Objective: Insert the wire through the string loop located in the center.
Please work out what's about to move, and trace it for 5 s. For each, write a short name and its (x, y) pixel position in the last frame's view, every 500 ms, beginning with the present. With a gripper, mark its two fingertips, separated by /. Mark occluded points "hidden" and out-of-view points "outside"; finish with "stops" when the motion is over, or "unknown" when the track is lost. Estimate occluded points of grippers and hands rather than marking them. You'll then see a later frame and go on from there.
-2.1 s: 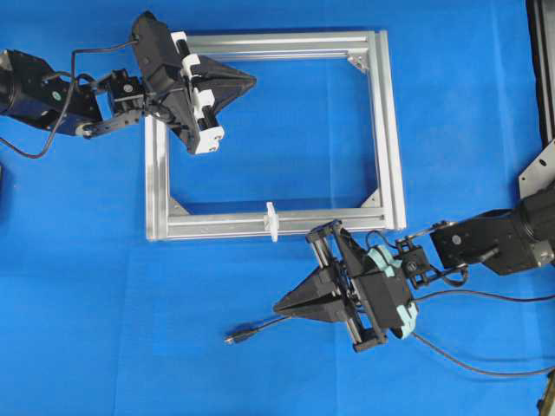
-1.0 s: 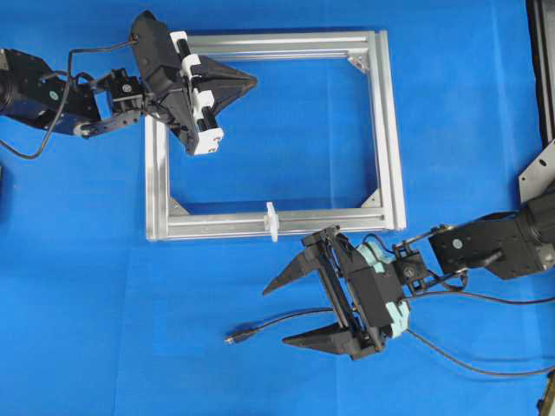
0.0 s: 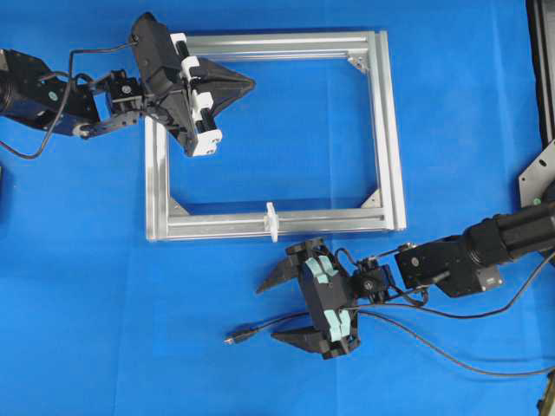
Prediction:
black wire with USB plug: (397, 326) (394, 317) (397, 314) (399, 312) (400, 312) (400, 312) (400, 312) (410, 305) (428, 293) (436, 273) (437, 248)
robot's right gripper: (271, 344)/(258, 293) (264, 321)/(264, 320) (269, 321)/(269, 319) (275, 319)/(274, 318) (274, 319)/(274, 318) (275, 319)/(274, 318) (275, 319)/(274, 317) (290, 314)/(290, 312) (339, 301)/(339, 299) (341, 287)/(340, 286) (331, 224)/(331, 223)

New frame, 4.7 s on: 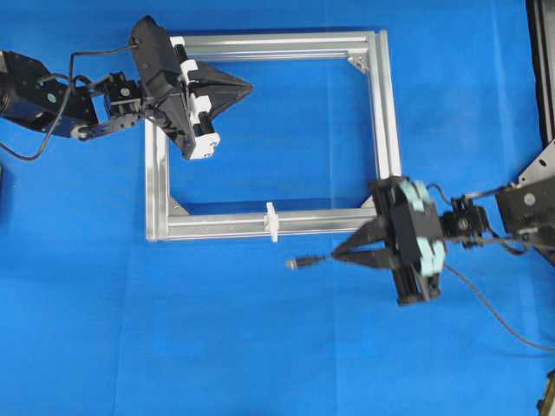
black wire with USB plug: (436, 262) (437, 238) (437, 237) (437, 237) (437, 237) (437, 237) (432, 239) (416, 244) (405, 248) stops
robot's left gripper: (247, 92)/(248, 96) (247, 93)/(248, 97) (247, 94)/(248, 97) (247, 94)/(248, 97) (247, 94)/(248, 97) (247, 94)/(248, 97) (247, 94)/(248, 97) (247, 94)/(248, 97) (248, 96)/(249, 99) (247, 118)/(248, 122) (239, 201)/(239, 205)
robot's right gripper: (335, 258)/(335, 257) (331, 217)/(331, 215) (331, 216)/(331, 214) (331, 216)/(331, 214) (331, 216)/(331, 214) (331, 216)/(331, 214) (329, 217)/(329, 216) (294, 220)/(294, 219) (275, 221)/(275, 220) stops

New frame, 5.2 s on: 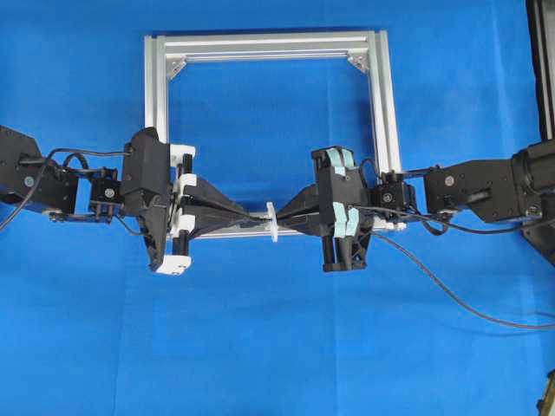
robot's left gripper: (239, 217)/(239, 221) (243, 211)/(243, 216) (244, 186)/(242, 244) (247, 192)/(246, 249) (249, 198)/(248, 253) (249, 198)/(248, 253) (248, 199)/(247, 254) (249, 199)/(248, 254) (247, 223)/(247, 231) stops
robot's right gripper: (275, 221)/(275, 219) (275, 221)/(275, 220) (275, 221)/(275, 219) (275, 220)/(275, 219) (275, 221)/(275, 220) (275, 221)/(275, 219) (275, 221)/(275, 219) (275, 221)/(275, 219) (275, 221)/(275, 219) (275, 222)/(275, 219) (279, 250)/(279, 192)

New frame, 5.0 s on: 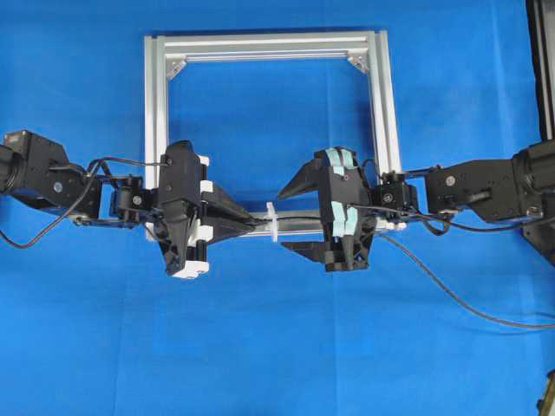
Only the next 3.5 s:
black wire with USB plug: (401, 249) (370, 257) (333, 269) (319, 269) (327, 276) stops
robot's left gripper: (247, 223)/(247, 231) (202, 218)/(201, 226) (133, 208)/(132, 216) (105, 204)/(104, 212) (108, 187)/(104, 232) (114, 183)/(109, 238) (123, 177)/(117, 234) (121, 175)/(115, 232)
robot's right gripper: (279, 250)/(279, 192) (281, 251)/(281, 193) (281, 251)/(280, 193) (282, 252)/(281, 193) (282, 252)/(282, 193) (285, 251)/(285, 191) (293, 245)/(292, 182) (296, 244)/(294, 180)

